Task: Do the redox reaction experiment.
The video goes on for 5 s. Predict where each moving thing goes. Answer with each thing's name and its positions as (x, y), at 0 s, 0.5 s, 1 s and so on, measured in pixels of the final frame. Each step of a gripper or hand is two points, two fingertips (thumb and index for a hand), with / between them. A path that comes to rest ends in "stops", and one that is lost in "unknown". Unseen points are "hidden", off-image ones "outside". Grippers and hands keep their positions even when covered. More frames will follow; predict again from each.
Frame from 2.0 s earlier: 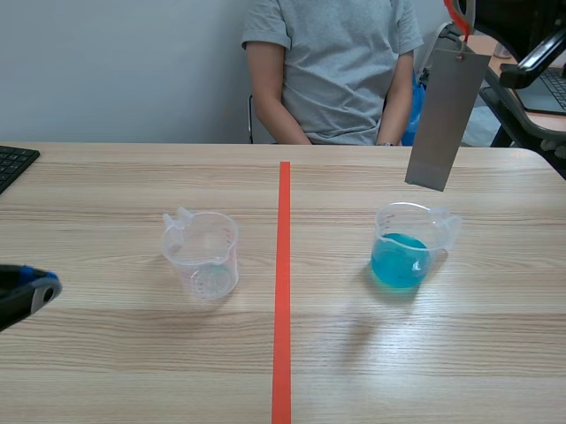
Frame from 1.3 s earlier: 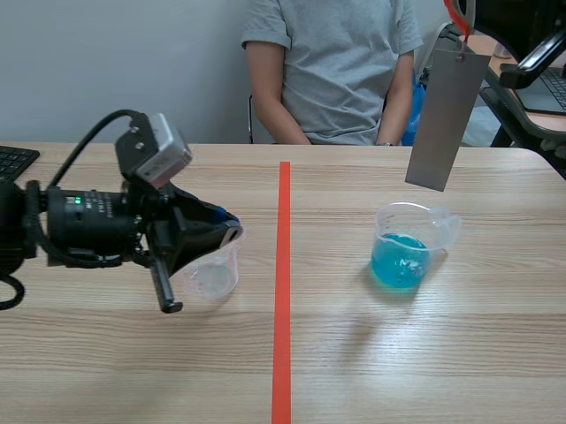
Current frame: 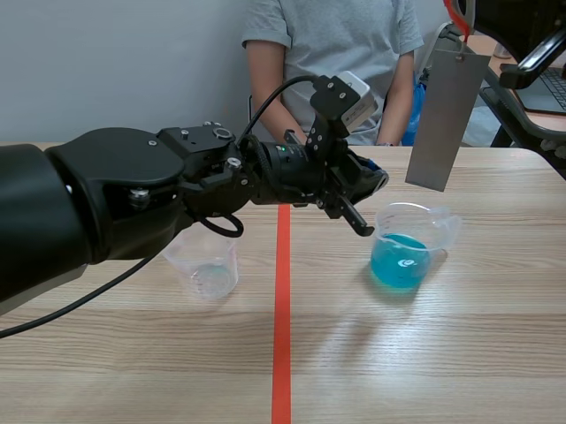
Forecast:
metal strip with red tab: (446, 113) (446, 113) (446, 113) (446, 113) (446, 113) (446, 113) (446, 113) (446, 113) (446, 113) (408, 88) (297, 88)
robot's left gripper: (385, 162)/(385, 162) (393, 156)/(393, 156) (393, 157)/(393, 157) (392, 158)/(392, 158) (239, 173)/(239, 173) (19, 314)/(19, 314) outside outside stops

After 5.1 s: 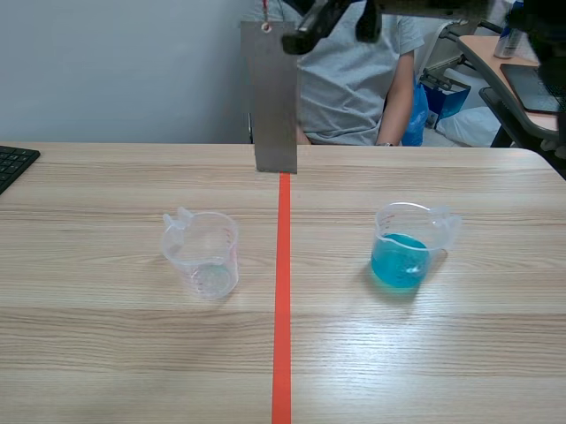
metal strip with red tab: (272, 90) (220, 117) (178, 139) (176, 144) (174, 155) (187, 181) (203, 210) (198, 230) (182, 245) (172, 254) (172, 254)
robot's right gripper: outside (152, 3)/(154, 1) (135, 27)/(137, 25) (138, 33)/(140, 31) (124, 39)/(126, 38) (151, 87)/(153, 86) (173, 133)/(175, 131) (177, 150)/(179, 149) (107, 218)/(145, 156) (51, 235)/(112, 153) (186, 200)/(253, 128)

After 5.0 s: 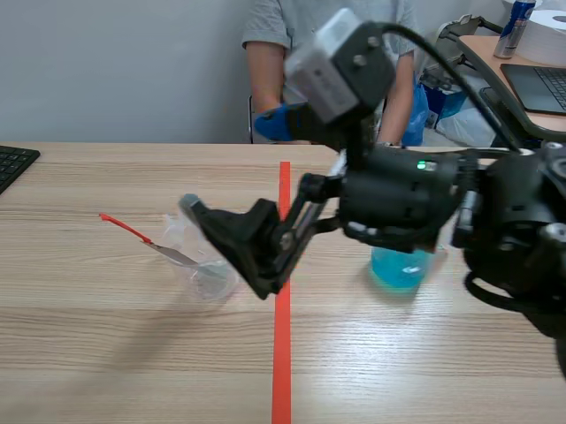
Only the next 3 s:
human hand: outside outside outside outside (325, 125)/(325, 144) (76, 161)/(35, 164) (53, 171)/(17, 179)
robot's left gripper: outside outside/(46, 340) outside/(59, 293) outside/(70, 289) outside/(72, 275) stops
robot's right gripper: (186, 200)/(253, 128) (358, 216)/(428, 153) (387, 284)/(469, 203) (412, 267)/(494, 189) (413, 272)/(494, 195) stops

